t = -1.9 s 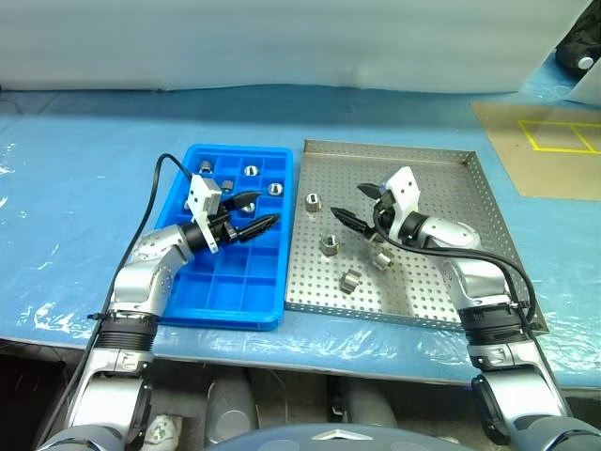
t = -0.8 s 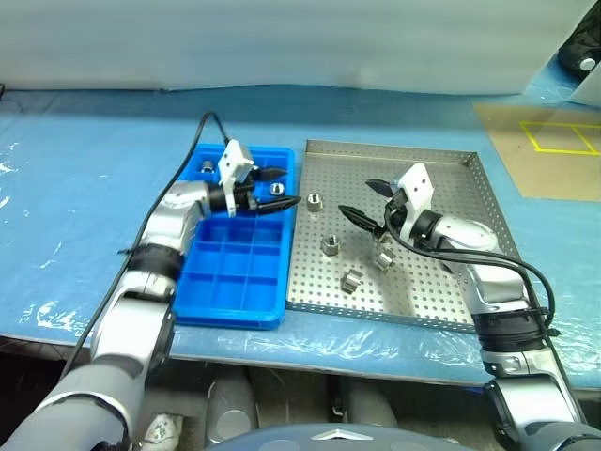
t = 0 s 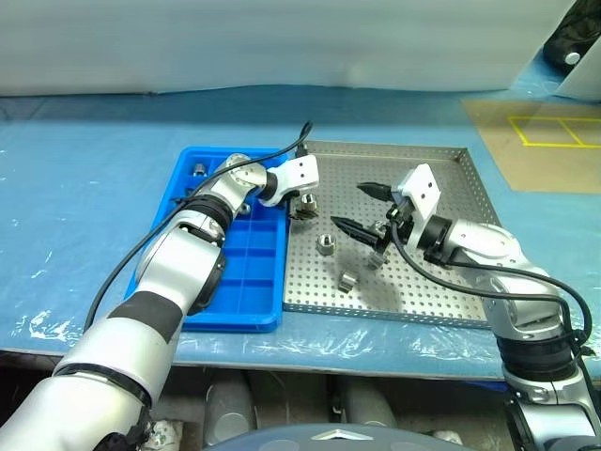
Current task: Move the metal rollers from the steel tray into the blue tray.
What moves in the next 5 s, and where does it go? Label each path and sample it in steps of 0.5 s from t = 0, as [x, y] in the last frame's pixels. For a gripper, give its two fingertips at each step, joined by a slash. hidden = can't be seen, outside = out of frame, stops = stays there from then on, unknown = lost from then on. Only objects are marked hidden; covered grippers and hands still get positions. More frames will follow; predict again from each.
metal roller: [308, 202] [298, 204] [291, 207] [290, 208] [291, 204] [300, 201] [296, 202] [293, 204] [286, 207] [282, 209] [288, 202]
metal roller: [325, 244] [316, 242] [308, 241] [309, 240] [313, 240] [323, 241] [319, 241] [315, 241] [310, 241] stops
metal roller: [347, 281] [338, 276] [332, 272] [332, 272] [336, 275] [346, 278] [341, 277] [337, 276] [333, 275] stops
metal roller: [377, 259] [366, 254] [358, 250] [359, 248] [364, 250] [377, 254] [372, 252] [367, 251] [361, 250] stops
metal roller: [377, 229] [367, 225] [359, 222] [358, 222] [365, 223] [375, 226] [371, 225] [368, 223] [361, 222] stops
left gripper: [314, 191]/[317, 214] [302, 195]/[298, 217] [296, 199]/[290, 219] [295, 204]/[290, 218] [291, 197]/[290, 210] [279, 179]/[284, 194] [288, 187]/[286, 205] [298, 195]/[288, 216] [291, 198]/[283, 218] [285, 201]/[280, 219] [293, 194]/[288, 209]
right gripper: [357, 185]/[331, 217] [372, 199]/[342, 227] [384, 199]/[348, 224] [386, 190]/[352, 217] [374, 183]/[342, 210] [358, 176]/[329, 203] [366, 184]/[335, 209] [375, 192]/[342, 215] [379, 191]/[344, 214] [381, 190]/[346, 212] [378, 186]/[343, 209]

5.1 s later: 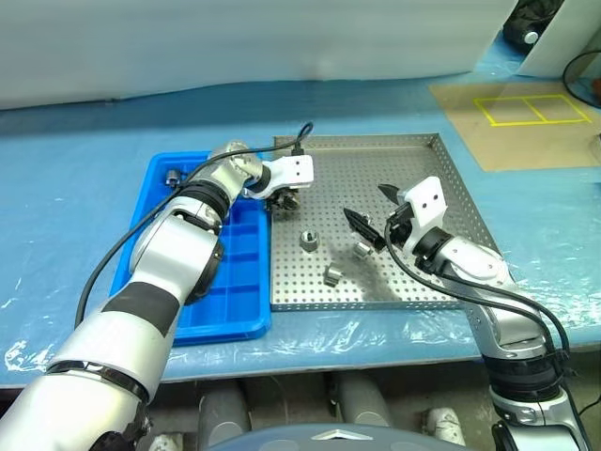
metal roller: [290, 200] [309, 192] [283, 197] [236, 212] [193, 238] [188, 242] [198, 245] [191, 246] hidden hidden hidden
metal roller: [309, 241] [314, 241] [323, 241] [331, 242] [346, 245] [348, 246] [348, 245] [345, 243] [326, 241] [317, 241] [314, 238]
metal roller: [332, 275] [336, 275] [345, 278] [351, 280] [366, 282] [369, 283] [367, 282] [362, 282] [347, 277] [339, 275] [337, 274]
metal roller: [362, 250] [367, 250] [377, 254] [383, 256] hidden hidden hidden [396, 261] [379, 253] [369, 251] [366, 250]
metal roller: [362, 221] [367, 223] [373, 227] [381, 230] hidden hidden hidden [396, 234] [377, 227] [366, 225] [363, 224]
left gripper: [295, 193]/[290, 207] [316, 181]/[317, 198] [288, 187]/[291, 205] [240, 201]/[244, 220] [195, 223]/[205, 241] [185, 227]/[199, 243] [205, 208]/[224, 233] [286, 159]/[300, 189] [331, 199]/[332, 228] [331, 223]/[328, 252] [323, 228]/[319, 251]
right gripper: [377, 185]/[343, 209] [372, 183]/[338, 206] [345, 156]/[316, 183] [276, 162]/[266, 200] [228, 188]/[225, 231] [231, 190]/[226, 233] [251, 183]/[243, 224] [304, 172]/[288, 207] [377, 182]/[349, 211] [393, 195]/[362, 221] [398, 196]/[363, 220]

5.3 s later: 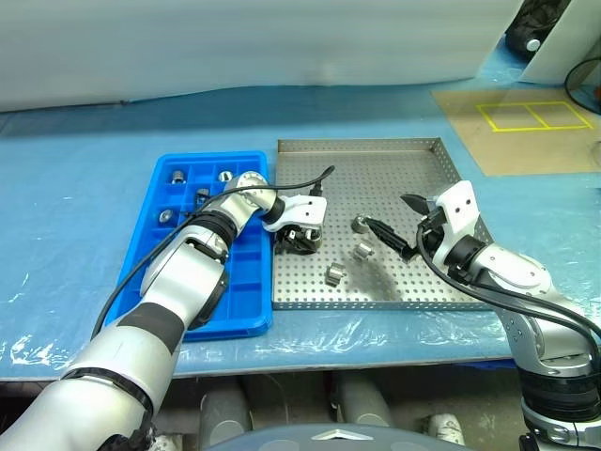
metal roller: hidden hidden hidden hidden [179, 254] [186, 250] hidden hidden hidden [160, 267] [160, 267]
metal roller: [312, 237] [312, 235] [312, 223] [283, 219] [235, 222] [219, 215] [219, 228] hidden hidden [197, 239] [197, 239]
metal roller: [335, 273] [335, 274] [336, 275] [344, 278] [356, 284] [361, 284] [360, 282] [353, 280] [346, 278] [342, 275] [340, 273]
metal roller: [363, 250] [363, 250] [364, 251] [374, 255] [390, 262] [393, 264] [393, 263] [386, 259] [378, 253] [371, 252] [368, 252]
metal roller: [361, 224] [362, 224] [364, 224] hidden hidden hidden hidden hidden [379, 226] [370, 225] [367, 225]
left gripper: [318, 231]/[314, 250] [318, 229]/[314, 248] [318, 216]/[316, 235] [289, 210]/[291, 229] [240, 212]/[246, 232] [219, 206]/[231, 220] [223, 206]/[239, 227] [289, 192]/[297, 221] [346, 206]/[346, 237] [359, 245]/[346, 276] [362, 265]/[346, 293]
right gripper: [400, 196]/[364, 219] [393, 201]/[360, 226] [378, 206]/[349, 234] [340, 203]/[320, 235] [290, 195]/[281, 233] [278, 195]/[272, 234] [286, 194]/[276, 232] [329, 189]/[309, 220] [381, 191]/[353, 219] [396, 202]/[364, 228] [403, 208]/[370, 231]

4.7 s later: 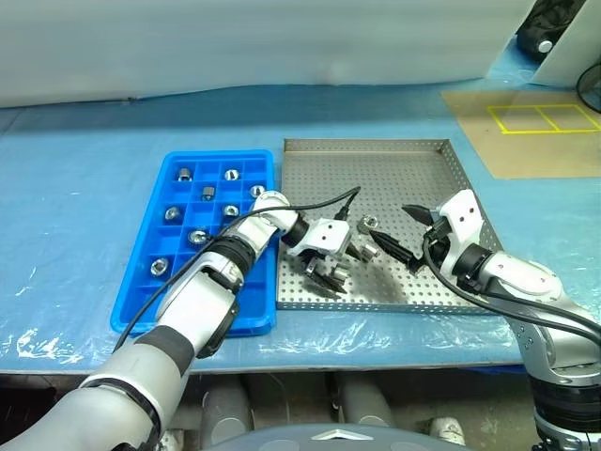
metal roller: [160, 267] [160, 267] [160, 267] [160, 267] [160, 267] hidden hidden hidden hidden [187, 249] hidden
metal roller: [197, 239] [197, 239] [198, 239] [198, 238] [197, 238] [213, 232] [229, 225] [228, 225] [228, 225] hidden hidden
metal roller: [340, 273] [340, 273] [338, 270] [339, 259] [342, 236] [285, 247] [224, 260] [218, 276] [213, 285] [207, 284] [196, 296]
metal roller: [368, 252] [368, 252] [370, 251] [369, 251] [369, 252] [383, 258] [397, 265] [396, 264] [395, 263] [387, 260] [375, 251]
left gripper: [364, 260]/[346, 292] [360, 268]/[346, 293] [357, 267]/[347, 288] [358, 255]/[349, 275] [362, 229]/[354, 251] [302, 236]/[300, 259] [238, 246]/[242, 269] [237, 247]/[241, 273] [236, 238]/[243, 268] [296, 202]/[302, 235] [334, 223]/[334, 254]
right gripper: [402, 207]/[369, 231] [404, 208]/[371, 231] [399, 224]/[368, 251] [389, 244]/[367, 279] [376, 242]/[358, 279] [329, 231]/[321, 271] [280, 220]/[282, 262] [284, 221]/[285, 262] [292, 219]/[291, 260] [333, 215]/[323, 253] [384, 230]/[362, 259]

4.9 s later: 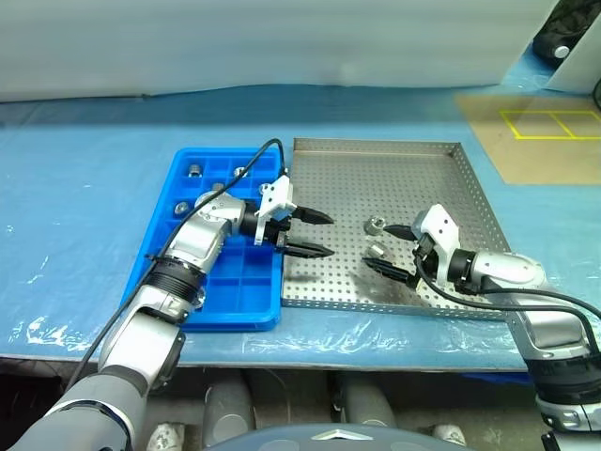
metal roller: hidden hidden hidden hidden [168, 260] [184, 250] [191, 247] [189, 248] [194, 246] hidden hidden
metal roller: hidden hidden hidden hidden hidden [225, 225] [228, 225] [228, 225] [231, 223] [213, 232] hidden
metal roller: [196, 296] [194, 297] [192, 295] [191, 294] [194, 293] [208, 284] [214, 280] [213, 280] [215, 279] [198, 293] [190, 298]
metal roller: [376, 251] [374, 252] [373, 251] [371, 246] [321, 223] [257, 222] [252, 228] [245, 235] [249, 254] [231, 264] [223, 268]
metal roller: [375, 225] [373, 225] [373, 225] [372, 225] hidden [399, 232] [401, 233] [400, 233] [403, 234] [383, 228] [371, 224]
left gripper: [334, 222]/[334, 253] [332, 227]/[331, 258] [329, 228]/[328, 259] [324, 227]/[323, 259] [283, 213]/[286, 243] [218, 208]/[227, 237] [205, 211]/[217, 239] [211, 213]/[224, 240] [236, 208]/[249, 236] [304, 198]/[311, 227] [316, 199]/[321, 228]
right gripper: [383, 228]/[362, 258] [385, 238]/[362, 262] [381, 244]/[363, 261] [378, 241]/[361, 255] [325, 215]/[311, 234] [259, 214]/[250, 235] [254, 220]/[246, 241] [247, 226]/[240, 248] [264, 209]/[257, 237] [380, 195]/[358, 214] [401, 191]/[376, 207]

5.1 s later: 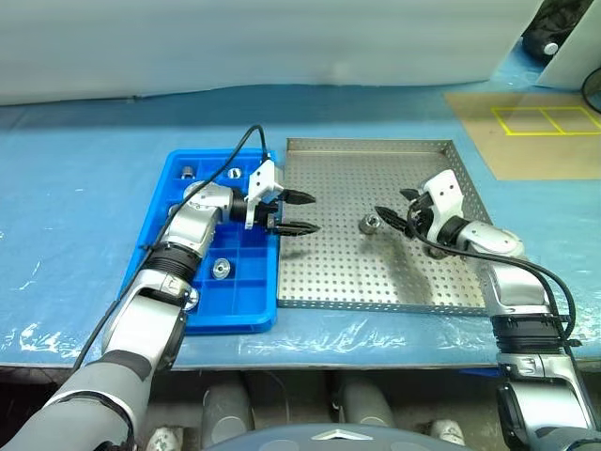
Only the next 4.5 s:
metal roller: hidden hidden hidden [167, 263] [178, 256] [181, 255] [185, 252] hidden hidden hidden
metal roller: hidden [206, 234] [204, 234] [203, 233] [216, 229] [219, 227] [222, 226] [208, 233] hidden hidden
metal roller: [189, 299] [192, 297] [190, 298] [190, 298] [200, 291] [203, 289] [206, 287] [192, 296] [187, 301] [189, 301]
metal roller: [222, 269] [225, 268] [224, 269] [225, 269] [236, 265] [239, 263] [240, 262] [225, 268] [219, 271] [221, 271]
metal roller: [369, 224] [375, 225] [369, 219] [332, 205] [270, 218] [269, 233] [272, 232] [260, 237] [251, 238] [256, 237]
left gripper: [316, 200]/[320, 228] [306, 207]/[311, 234] [300, 204]/[305, 231] [266, 199]/[274, 227] [230, 210]/[240, 237] [225, 210]/[238, 235] [266, 186]/[276, 213] [320, 195]/[324, 224] [328, 202]/[331, 232] [321, 206]/[324, 234]
right gripper: [399, 191]/[375, 207] [371, 208]/[349, 223] [371, 211]/[353, 223] [333, 196]/[317, 211] [267, 208]/[257, 228] [264, 204]/[253, 235] [325, 163]/[305, 185] [429, 198]/[400, 214] [450, 219]/[418, 230] [453, 236]/[424, 244]

